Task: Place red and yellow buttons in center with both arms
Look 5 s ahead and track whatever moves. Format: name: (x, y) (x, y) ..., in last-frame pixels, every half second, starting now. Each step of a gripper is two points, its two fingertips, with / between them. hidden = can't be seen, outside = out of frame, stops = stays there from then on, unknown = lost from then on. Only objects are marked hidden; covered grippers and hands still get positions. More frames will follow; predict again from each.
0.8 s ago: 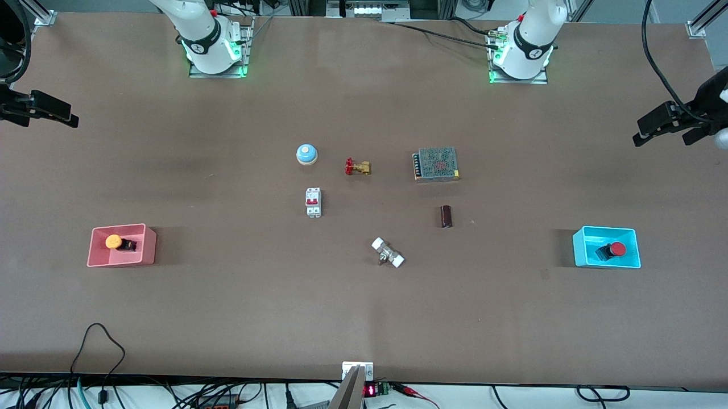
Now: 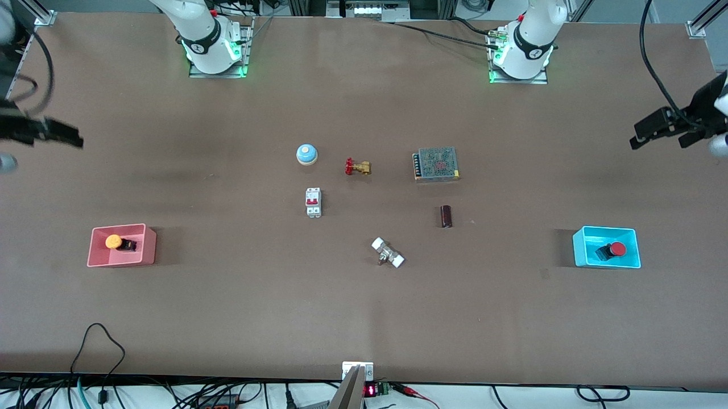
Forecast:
yellow push button: (121, 243) (121, 243) (121, 243) (121, 243) (121, 243) (121, 243) (120, 243) (103, 241) (116, 239) (216, 229) (236, 226)
red push button: (611, 250) (611, 250) (611, 250) (611, 250) (611, 250) (611, 250) (611, 250) (615, 249) (623, 246) (585, 238) (569, 238)
robot's left gripper: (633, 146)/(678, 145) (643, 202)/(682, 203) (619, 238)/(654, 240) (617, 245)/(650, 246) (610, 249)/(642, 250) (593, 252)/(623, 253) (597, 252)/(622, 253) (605, 251)/(619, 252) (616, 250)/(629, 250) (581, 240)/(594, 240) (545, 240)/(557, 240)
robot's right gripper: (34, 142)/(80, 144) (74, 216)/(111, 219) (92, 239)/(126, 240) (95, 243)/(128, 244) (101, 245)/(133, 245) (104, 246)/(134, 246) (113, 247)/(129, 247) (99, 248)/(113, 247) (103, 245)/(119, 243) (212, 234)/(226, 233) (242, 228)/(256, 228)

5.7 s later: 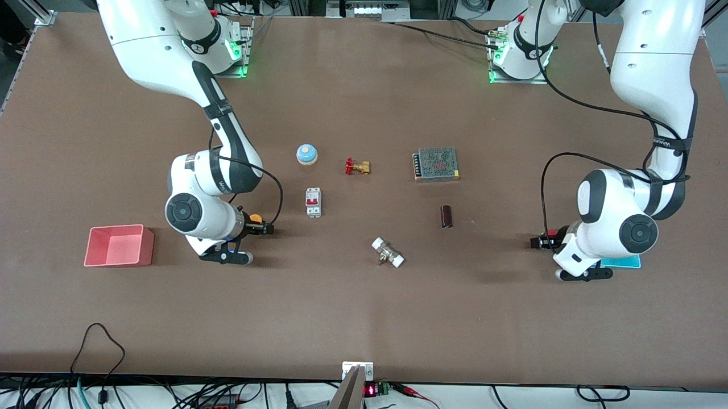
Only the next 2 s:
robot's left gripper: (534, 243)/(559, 242) (561, 237)/(596, 234) (593, 199)/(634, 196) (611, 160)/(656, 158) (617, 146)/(663, 145)
robot's right gripper: (243, 228)/(266, 231) (202, 233)/(235, 238) (145, 212)/(182, 218) (60, 184)/(101, 190) (25, 154)/(72, 157)

